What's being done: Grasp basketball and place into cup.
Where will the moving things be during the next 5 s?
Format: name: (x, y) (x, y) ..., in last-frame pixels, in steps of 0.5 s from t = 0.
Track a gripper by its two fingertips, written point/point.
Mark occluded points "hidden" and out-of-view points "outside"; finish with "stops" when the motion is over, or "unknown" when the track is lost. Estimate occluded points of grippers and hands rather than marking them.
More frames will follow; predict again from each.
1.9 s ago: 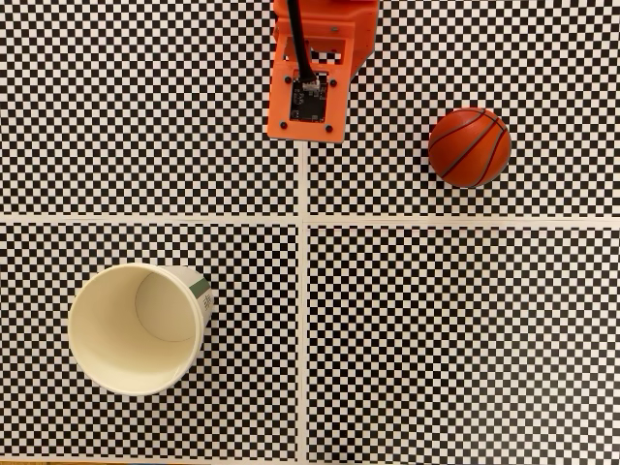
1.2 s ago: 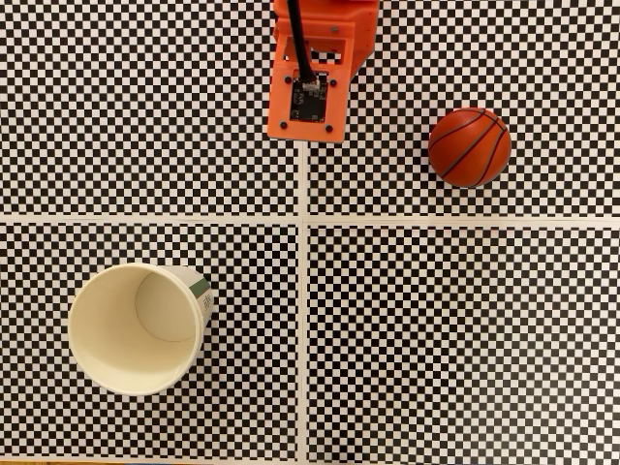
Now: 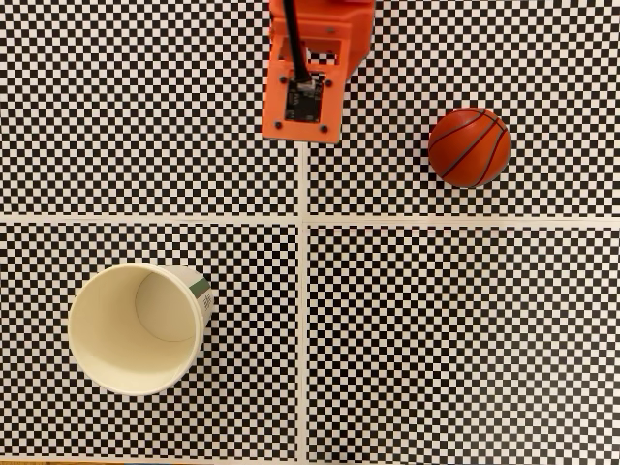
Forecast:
orange robot gripper: (308, 103)/(324, 104) (296, 99)/(316, 100) (266, 128)/(372, 122) (260, 151)/(428, 140) (290, 165)/(481, 151) (304, 169)/(495, 158) (348, 169)/(516, 150) (363, 152)/(522, 134) (379, 136)/(528, 118) (375, 144)/(519, 131) (372, 152)/(511, 143)

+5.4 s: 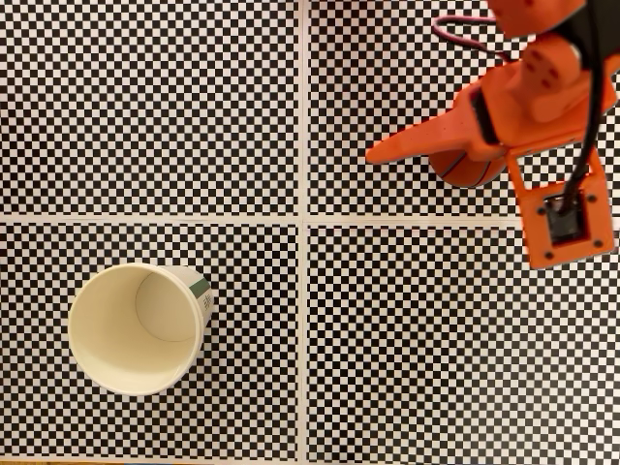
small orange basketball: (470, 147) (468, 148) (466, 148) (464, 148) (436, 149) (409, 150) (381, 147) (335, 163) (266, 220) (205, 289) (147, 325)
orange robot gripper: (369, 158)/(504, 153) (383, 157)/(501, 152) (398, 157)/(498, 152) (412, 156)/(495, 151) (385, 155)/(470, 152) (357, 154)/(444, 153) (330, 145)/(421, 151) (284, 149)/(378, 170) (216, 200)/(308, 231) (157, 264)/(248, 303) (103, 294)/(192, 344)

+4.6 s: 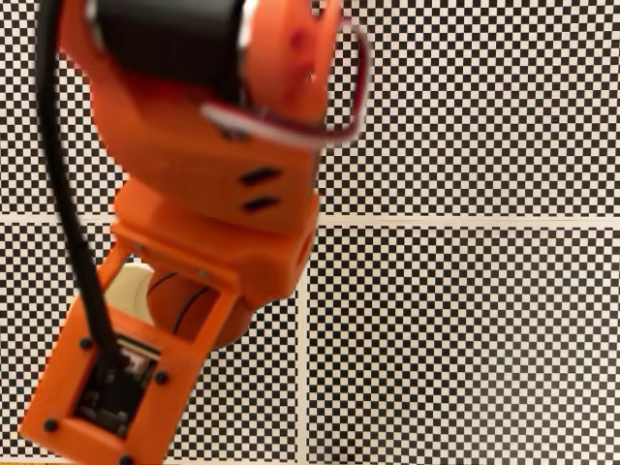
small orange basketball: (201, 295) (139, 330) (104, 356) (84, 378) (77, 363) (81, 359) (84, 360) (85, 360) (88, 360) hidden hidden
orange robot gripper: (152, 269)/(243, 310) (95, 298)/(184, 349) (62, 321)/(148, 376) (44, 341)/(127, 399) (40, 329)/(119, 388) (43, 326)/(123, 385) (46, 327)/(126, 386) (46, 327)/(127, 386) (46, 324)/(130, 385) (42, 309)/(140, 380) (79, 296)/(184, 359)

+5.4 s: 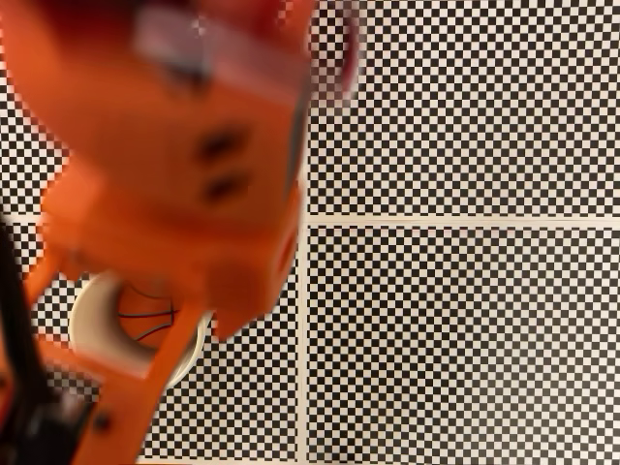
orange robot gripper: (111, 286)/(222, 340) (181, 107)/(323, 136) (214, 46)/(341, 65) (227, 52)/(340, 69) (230, 117)/(330, 129) (262, 172)/(315, 176) (289, 183)/(322, 185) (304, 178)/(327, 179) (305, 137)/(322, 139) (303, 118)/(318, 121) (301, 105)/(316, 108)

